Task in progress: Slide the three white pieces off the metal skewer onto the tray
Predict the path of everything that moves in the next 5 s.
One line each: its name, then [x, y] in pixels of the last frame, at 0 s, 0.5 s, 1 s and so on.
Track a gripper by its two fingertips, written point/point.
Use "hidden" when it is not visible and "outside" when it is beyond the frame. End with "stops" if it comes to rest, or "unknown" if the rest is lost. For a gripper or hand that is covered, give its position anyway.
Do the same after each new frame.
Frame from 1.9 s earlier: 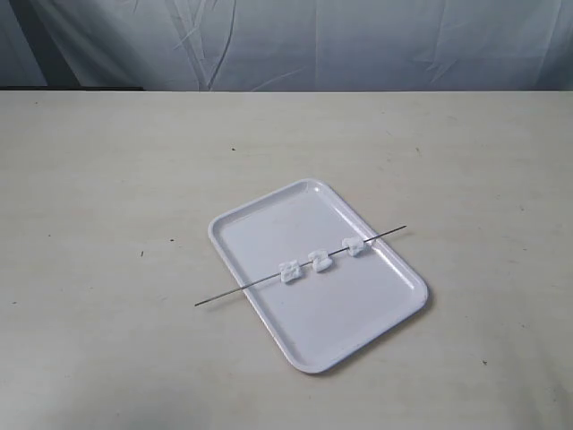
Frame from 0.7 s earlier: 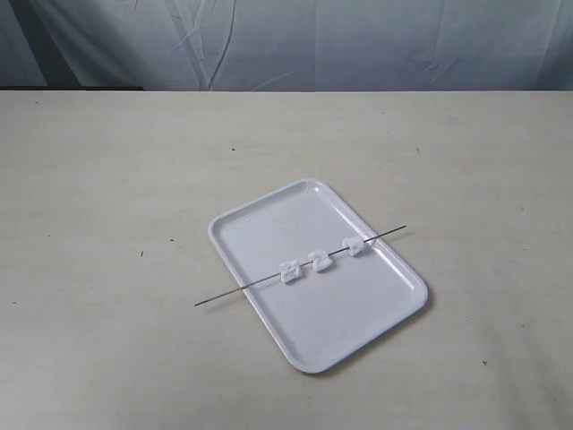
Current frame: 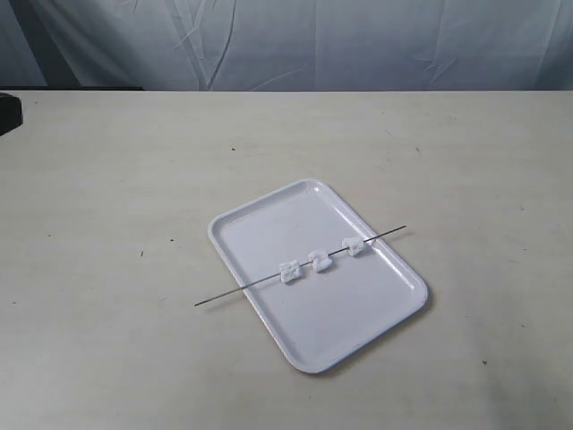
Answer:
metal skewer: [301, 266] [301, 266] [301, 266] [301, 266] [301, 267] [301, 267] [300, 263] [300, 235] [305, 231] [313, 234] [322, 225]
white piece: [354, 246] [354, 246] [354, 246] [354, 246] [354, 246] [354, 246] [353, 243] [351, 200] [353, 170] [358, 158] [365, 142]
white piece: [320, 261] [320, 261] [320, 261] [320, 261] [320, 261] [320, 261] [319, 257] [321, 223] [328, 204] [337, 198] [345, 185]
white piece: [290, 271] [290, 271] [290, 271] [290, 271] [290, 272] [290, 273] [288, 269] [293, 240] [305, 232] [315, 232] [324, 222]
robot's left gripper: [15, 104]/[16, 104] [150, 201]/[153, 202] [243, 241]/[254, 254] [263, 256]/[273, 268] [255, 262]/[267, 277] [256, 252]/[274, 272] [261, 273]/[279, 293] [251, 272]/[252, 274] [302, 246]/[304, 246] [303, 260]/[305, 260] [323, 258]/[325, 258]
robot's right gripper: outside outside [560, 168]/outside [540, 175]/[571, 178] [537, 176]/[568, 178] [536, 176]/[567, 179] [536, 176]/[567, 179] [512, 176]/[541, 182] [434, 138]/[438, 143] [389, 145]/[400, 168] [374, 144]/[382, 164]

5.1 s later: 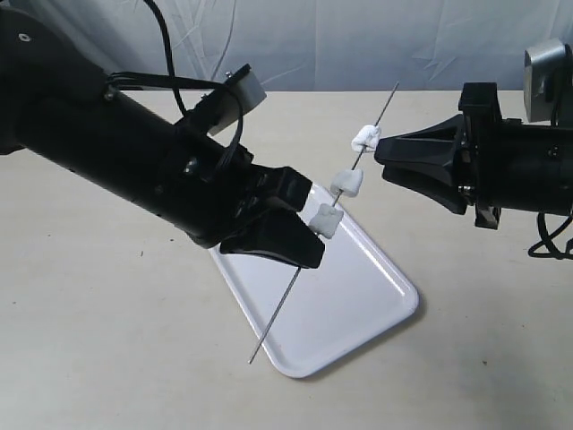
metal skewer: [324, 223] [327, 231] [329, 237] [329, 234] [303, 261] [286, 235] [297, 213] [293, 210] [277, 214] [276, 217] [285, 208]
white piece: [366, 139] [371, 145] [374, 150] [372, 142] [416, 88] [372, 247] [352, 317] [350, 324] stops
white piece: [346, 183] [351, 189] [355, 193] [353, 187] [329, 217] [304, 194] [308, 172] [314, 162] [335, 157] [341, 247] [338, 308]
white piece: [326, 220] [329, 227] [332, 232] [332, 227] [307, 256] [288, 231] [297, 209] [293, 207] [276, 213] [275, 216] [284, 207]
robot's left gripper: [323, 260]/[325, 260] [324, 268]/[326, 268] [329, 275]/[331, 275] [331, 275]/[333, 275] [321, 306]/[323, 306] [271, 263]/[273, 263] [303, 246]/[305, 245] [303, 257]/[305, 256] [289, 311]/[292, 310] [283, 257]/[285, 256] [293, 242]/[295, 241]
robot's right gripper: [370, 147]/[378, 168] [369, 147]/[377, 167] [369, 147]/[377, 167] [373, 143]/[374, 145] [415, 91]/[416, 93] [372, 217]/[382, 221] [308, 166]/[321, 185] [308, 164]/[309, 165] [350, 94]/[351, 95] [320, 191]/[347, 203] [285, 189]/[306, 202]

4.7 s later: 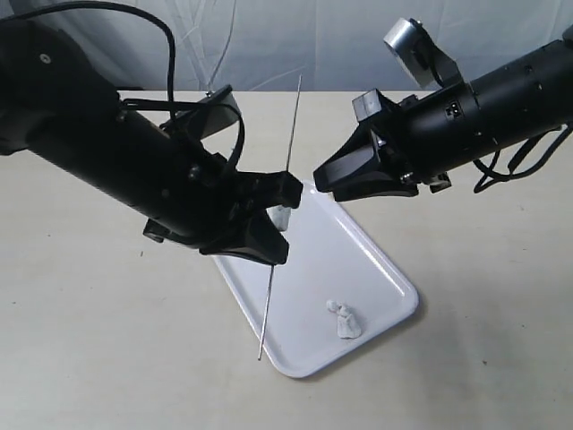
metal skewer: [280, 218] [287, 202] [291, 218] [294, 234] [297, 250] [248, 273] [233, 253] [250, 264] [268, 269] [318, 253] [326, 251]
white piece: [279, 216] [287, 201] [291, 171] [295, 142] [298, 113] [335, 134] [363, 277] [369, 312] stops
robot's left gripper: [287, 255]/[289, 255] [296, 240]/[298, 239] [305, 224]/[307, 223] [302, 229]/[304, 229] [312, 299]/[315, 298] [244, 343]/[246, 344] [228, 295]/[230, 296] [253, 311]/[255, 311] [272, 300]/[274, 299] [280, 284]/[294, 277] [244, 234]/[244, 234]
robot's right gripper: [309, 184]/[327, 196] [274, 190]/[297, 203] [288, 197]/[297, 202] [292, 186]/[294, 187] [300, 118]/[302, 118] [337, 123]/[339, 123] [328, 191]/[367, 188] outside outside stops

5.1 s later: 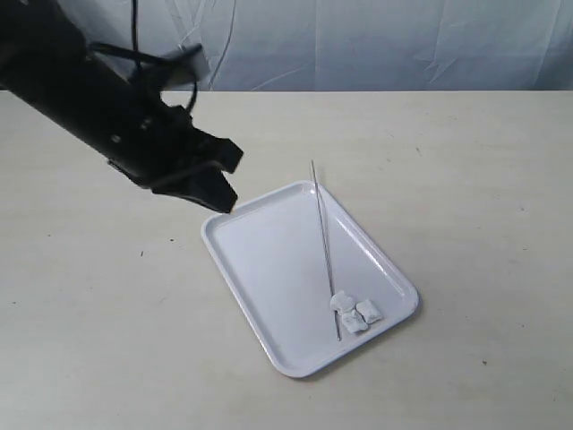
robot's left gripper: [235, 207]/[235, 207] outside outside outside outside outside outside outside outside outside outside

